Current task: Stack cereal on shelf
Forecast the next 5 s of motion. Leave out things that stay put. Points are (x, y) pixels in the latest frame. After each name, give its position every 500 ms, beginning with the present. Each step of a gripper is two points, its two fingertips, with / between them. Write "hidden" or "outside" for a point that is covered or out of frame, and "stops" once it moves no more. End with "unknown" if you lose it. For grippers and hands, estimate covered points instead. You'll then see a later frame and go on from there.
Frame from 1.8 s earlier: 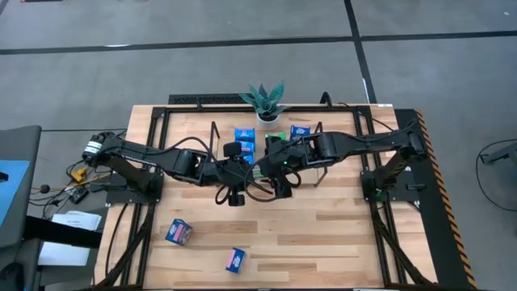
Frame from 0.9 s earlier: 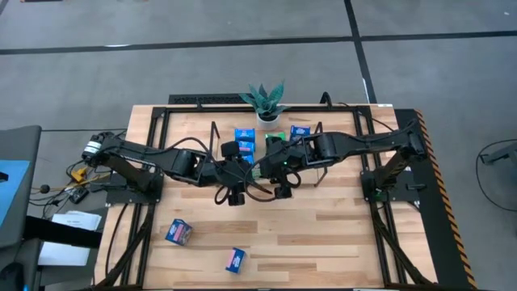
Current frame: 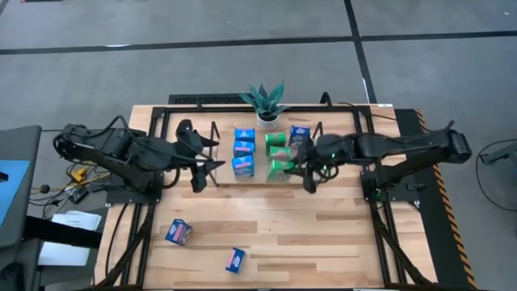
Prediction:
robot's right gripper: (283, 170)/(283, 164) (281, 178)/(281, 172) (280, 175)/(280, 168) (279, 174)/(280, 167) (277, 177)/(278, 168) (280, 178)/(281, 167) (281, 176)/(282, 168) (282, 176)/(283, 167) (282, 176)/(284, 165) (284, 177)/(285, 164) (293, 176)/(296, 162)

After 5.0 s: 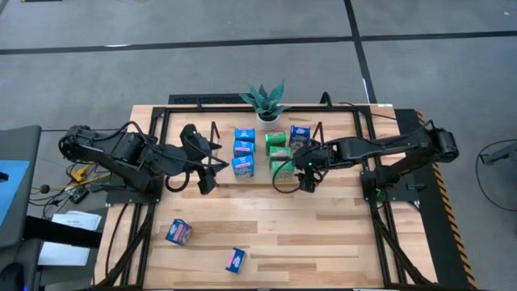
dark blue cereal box: (179, 232) (179, 232) (179, 232) (179, 232) (179, 232) (179, 232) (179, 232) (185, 229) (199, 214) (217, 195) (237, 185)
robot's left gripper: (222, 147)/(229, 163) (203, 193)/(207, 208) (171, 230)/(180, 243) (156, 231)/(169, 245) (159, 227)/(174, 240) (165, 227)/(180, 239) (167, 229)/(179, 239) (173, 230)/(181, 235) (192, 215)/(199, 223) (214, 190)/(220, 199) (245, 178)/(247, 189)
robot's right gripper: (293, 176)/(296, 162) (300, 180)/(303, 166) (292, 186)/(295, 173) (290, 191)/(292, 178) (289, 191)/(292, 178) (289, 191)/(293, 178) (289, 191)/(293, 178) (284, 191)/(287, 178) (274, 189)/(275, 175) (266, 184)/(264, 167) (266, 178)/(264, 153)

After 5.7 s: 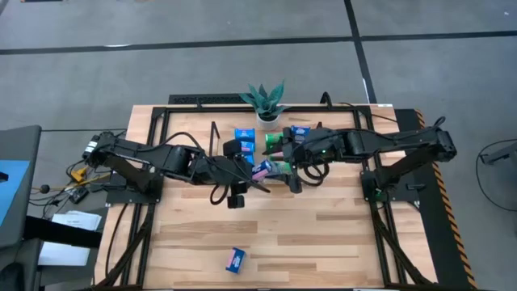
dark blue cereal box: (264, 171) (266, 172) (266, 176) (266, 177) (266, 177) (265, 177) (266, 179) (266, 179) (267, 178) (278, 167) (302, 138)
robot's left gripper: (257, 169)/(258, 180) (258, 168)/(259, 179) (255, 171)/(255, 182) (259, 175)/(259, 186) (259, 175)/(259, 186) (257, 175)/(257, 185) (261, 177)/(260, 188) (261, 177)/(261, 188) (261, 177)/(261, 187) (251, 166)/(253, 181) (246, 153)/(249, 169)
robot's right gripper: (265, 177)/(263, 154) (262, 178)/(260, 159) (266, 178)/(264, 159) (268, 182)/(266, 163) (265, 187)/(262, 168) (265, 186)/(262, 168) (265, 185)/(263, 168) (267, 185)/(265, 169) (266, 181)/(265, 173) (273, 172)/(272, 166) (306, 131)/(307, 125)

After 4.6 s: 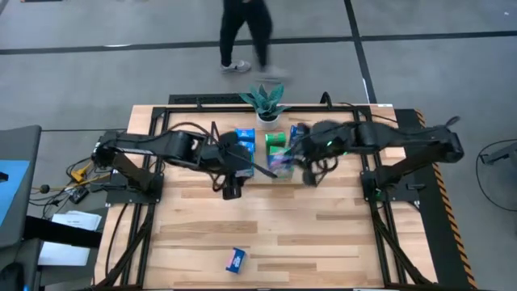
dark blue cereal box: (281, 164) (307, 132) (306, 139) (305, 146) (303, 152) (302, 152) (301, 152) (302, 151) (305, 151) stops
robot's left gripper: (249, 162)/(251, 177) (246, 154)/(249, 170) (246, 154)/(249, 170) (246, 153)/(249, 169) (245, 150)/(249, 166) (245, 149)/(249, 165) (245, 149)/(249, 165) (245, 147)/(248, 163) (245, 145)/(248, 162) (243, 145)/(247, 161) (238, 162)/(240, 178)
robot's right gripper: (279, 165)/(279, 159) (310, 130)/(311, 124) (308, 144)/(308, 139) (306, 147)/(306, 142) (306, 150)/(306, 145) (303, 150)/(303, 146) (304, 152)/(305, 147) (305, 149)/(306, 145) (305, 150)/(307, 140) (305, 148)/(307, 137) (307, 148)/(308, 135)

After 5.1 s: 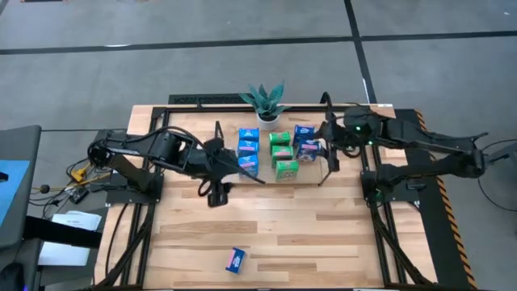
robot's left gripper: (234, 170)/(236, 185) (203, 238)/(208, 252) (199, 275)/(205, 287) outside outside outside (202, 286)/outside stops
robot's right gripper: (306, 151)/(306, 138) (296, 171)/(293, 156) (276, 219)/(267, 204) (266, 274)/(249, 258) (246, 266)/(230, 252) (242, 260)/(225, 246) (242, 263)/(226, 250) stops

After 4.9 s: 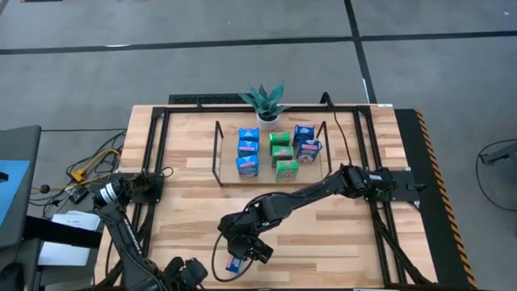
dark blue cereal box: (236, 260) (236, 260) (238, 260) (256, 234) (278, 201) (297, 176) (314, 154) (309, 158) (309, 166) stops
robot's left gripper: (203, 283)/outside (203, 283)/outside (202, 281)/outside (203, 280)/outside (205, 274)/(212, 285) (211, 262)/(219, 273) (218, 254)/(225, 265) stops
robot's right gripper: (244, 261)/(228, 249) (244, 261)/(229, 250) (242, 259)/(234, 252) (248, 248)/(240, 241) (276, 204)/(270, 196) (319, 145)/(318, 135) (322, 149)/(323, 140) (314, 156)/(315, 147) (312, 163)/(314, 155) stops

